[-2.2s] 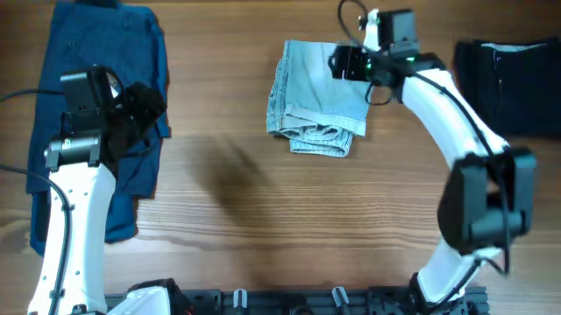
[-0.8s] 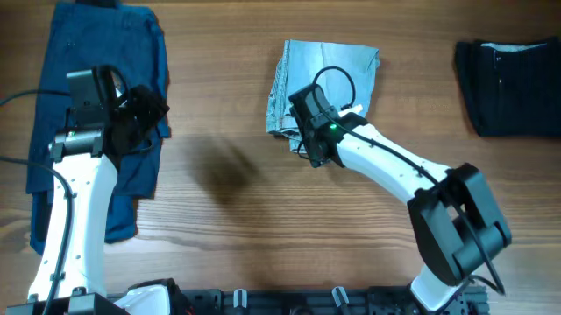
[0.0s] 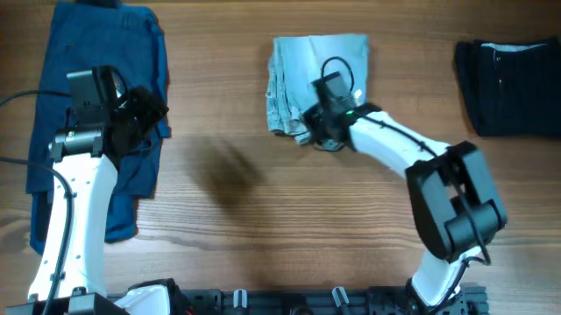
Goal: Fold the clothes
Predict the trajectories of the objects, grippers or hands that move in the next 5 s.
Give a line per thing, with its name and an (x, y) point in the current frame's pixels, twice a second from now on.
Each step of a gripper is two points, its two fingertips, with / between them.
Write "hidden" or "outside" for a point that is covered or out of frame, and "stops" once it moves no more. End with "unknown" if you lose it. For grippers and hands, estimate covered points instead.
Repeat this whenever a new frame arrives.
folded light blue denim shorts: (318, 88) (328, 67) (410, 37) (515, 19) (517, 42) (519, 41) (533, 35) (536, 26) (521, 41) (521, 51) (522, 59)
robot's right gripper: (310, 125)/(314, 130) (350, 100)/(352, 101) (409, 33)/(411, 34) (539, 15)/(541, 15) (547, 44)/(549, 44) (551, 45)/(553, 45) outside outside (555, 47)/(556, 47) outside (559, 69)/(547, 81)

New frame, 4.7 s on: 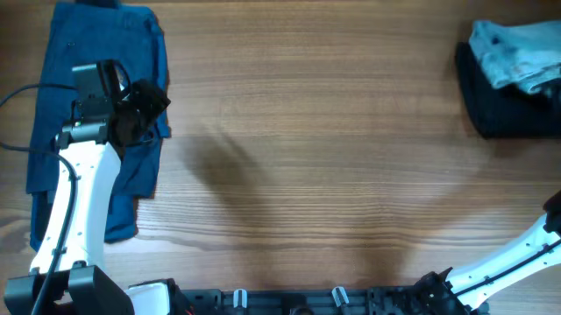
folded light blue denim shorts: (522, 54) (522, 62) (523, 70) stops
robot's left gripper: (145, 113)/(163, 93) (144, 113)/(163, 93) (144, 112)/(163, 90) (143, 109)/(163, 88) (143, 109)/(163, 87) (143, 110)/(163, 88) (143, 110)/(163, 88) (143, 111)/(163, 88) (143, 112)/(164, 89) (142, 114)/(166, 87) (108, 102)/(150, 80)
robot's right gripper: (559, 69)/(550, 79) outside/(547, 81) outside/(541, 99) outside outside outside/(548, 96) outside (508, 44)/(550, 53) (500, 80)/(535, 93) (523, 52)/outside (481, 28)/(543, 15)

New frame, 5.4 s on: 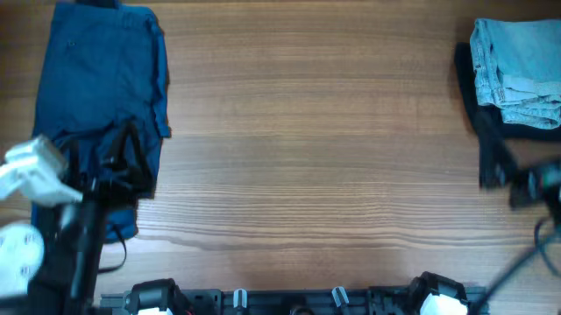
robot's left gripper: (73, 135)/(128, 121) (86, 167)/(139, 152) (108, 203)/(157, 185) (109, 205)/(158, 187) (109, 205)/(158, 187) (109, 205)/(158, 187) (109, 205)/(158, 187) (109, 205)/(158, 187) (109, 205)/(158, 187) (137, 156)/(180, 153) (148, 167)/(194, 171)
robot's right gripper: (480, 113)/outside (486, 192)/outside (469, 203)/outside (446, 216)/(535, 188) (435, 150)/(510, 116) (382, 156)/(435, 129) (379, 169)/(425, 154) stops

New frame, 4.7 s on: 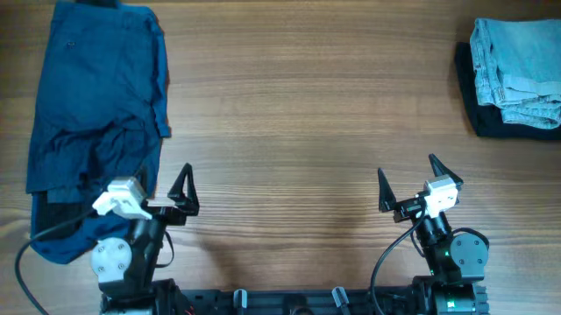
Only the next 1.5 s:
robot's left gripper: (144, 166)/(186, 165) (151, 166)/(198, 172) (155, 164)/(202, 172) (156, 164)/(202, 173)

